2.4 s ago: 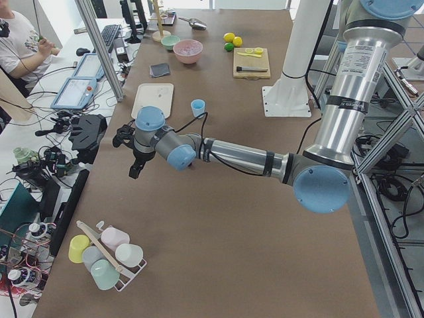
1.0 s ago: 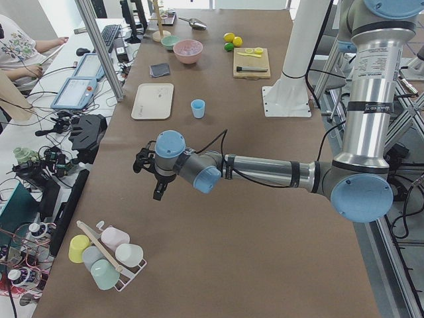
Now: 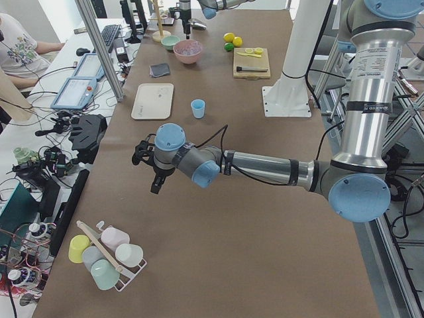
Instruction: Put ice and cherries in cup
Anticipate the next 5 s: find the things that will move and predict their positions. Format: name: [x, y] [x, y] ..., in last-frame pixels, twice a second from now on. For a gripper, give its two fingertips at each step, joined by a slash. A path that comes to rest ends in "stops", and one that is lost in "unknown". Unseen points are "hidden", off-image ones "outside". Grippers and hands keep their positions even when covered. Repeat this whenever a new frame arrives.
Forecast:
robot's right gripper: [181, 33]/[178, 27] [183, 43]/[180, 37] [184, 47]/[181, 40] [185, 48]/[182, 42] [185, 48]/[183, 44] [184, 47]/[183, 45] [184, 47]/[183, 46] [183, 47]/[182, 44] [182, 48]/[179, 41] [181, 49]/[178, 43] [181, 48]/[179, 46]

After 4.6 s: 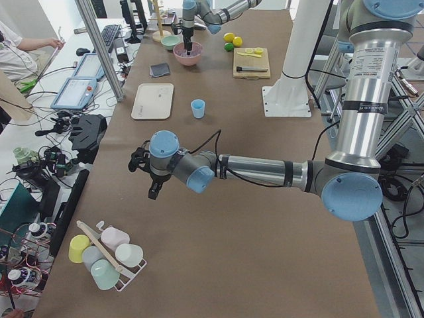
clear ice cube: [188, 54] [188, 53] [186, 50] [182, 46] [186, 63] [190, 81] [194, 99] hidden hidden hidden hidden
robot's left gripper: [154, 196]/[163, 176] [152, 196]/[161, 176] [151, 195]/[160, 176] [150, 192]/[160, 173] [150, 191]/[159, 172] [150, 192]/[159, 173] [148, 191]/[157, 172] stops
robot's right gripper: [181, 49]/[179, 43] [181, 48]/[179, 46] [179, 45]/[178, 43] [175, 41]/[175, 39] [180, 60]/[180, 57] [185, 81]/[185, 79] [189, 97]/[188, 94] [190, 100]/[189, 97] [185, 96]/[184, 88] [172, 65]/[171, 58] [172, 42]/[168, 35]

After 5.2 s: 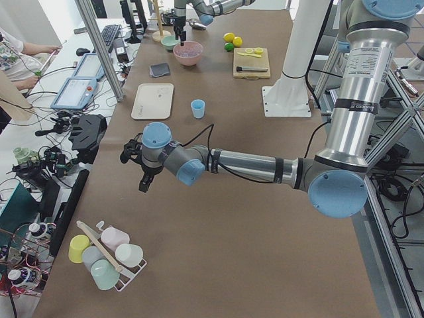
robot's left gripper: [145, 189]/[155, 170] [145, 188]/[155, 169] [145, 189]/[155, 171] [142, 191]/[153, 173] [142, 191]/[153, 173] [142, 191]/[153, 173] [143, 191]/[153, 173] [141, 189]/[152, 171] [140, 188]/[151, 170] [139, 189]/[149, 171] [137, 187]/[148, 169]
robot's right gripper: [174, 40]/[169, 34] [179, 47]/[173, 41] [182, 52]/[176, 46] [181, 53]/[177, 49] [179, 51]/[177, 49] [177, 47]/[176, 46] [175, 55]/[174, 53] [184, 77]/[183, 75] [195, 94]/[195, 92] [192, 95]/[191, 93] [188, 95]/[188, 92]

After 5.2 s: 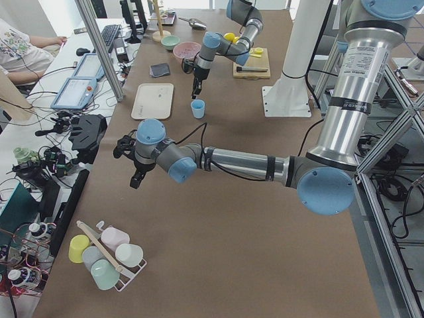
robot's right gripper: [188, 95]/[188, 93] [191, 98]/[190, 92] [188, 86]/[187, 78] [184, 59]/[182, 52] [177, 46]/[173, 39] [176, 39]/[171, 32] [178, 38]/[173, 31] [178, 49]/[173, 42] [178, 52]/[172, 46] stops

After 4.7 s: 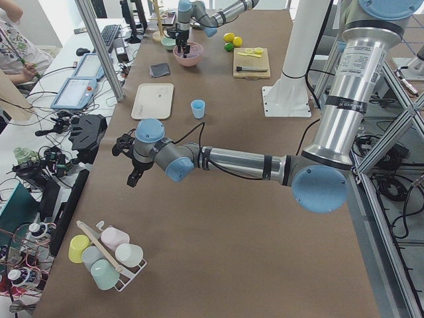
robot's left gripper: [133, 185]/[145, 168] [134, 185]/[146, 168] [134, 185]/[145, 168] [136, 180]/[147, 164] [138, 174]/[150, 159] [140, 170]/[153, 156] [144, 170]/[157, 155] [147, 168]/[159, 153] [151, 169]/[162, 154] [168, 167]/[177, 152] [181, 171]/[188, 156]
robot's right gripper: [177, 52]/[172, 48] [175, 51]/[173, 49] [173, 45]/[171, 44] [174, 38]/[172, 37] [178, 55]/[177, 53] [185, 81]/[184, 78] [193, 95]/[192, 92] [195, 99]/[194, 96] [196, 101]/[194, 96] [191, 93]/[187, 84] [180, 50]/[176, 44]

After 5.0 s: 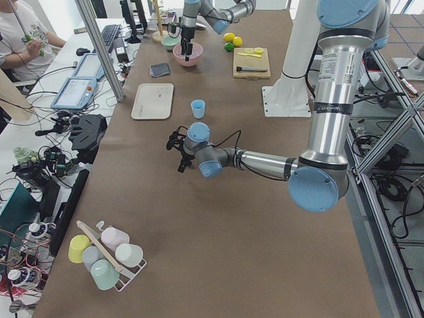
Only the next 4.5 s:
dark red cherries: [189, 165] [189, 165] [189, 165] [189, 164] [188, 164] [184, 145] [186, 124] [191, 103] [194, 101] hidden
robot's left gripper: [181, 171]/[189, 156] [188, 170]/[194, 156] [187, 167]/[193, 154] [187, 166]/[191, 157] [188, 163]/[190, 159] [185, 148]/[187, 145] [186, 102]/[186, 98] [194, 92]/[195, 89] [197, 99]/[197, 96] [199, 103]/[200, 98]
robot's right gripper: [180, 48]/[176, 43] [187, 20]/[182, 17] [195, 20]/[191, 15] [197, 18]/[193, 12] [197, 17]/[192, 11] [196, 16]/[191, 10] [196, 15]/[191, 9] [196, 14]/[192, 9] stops

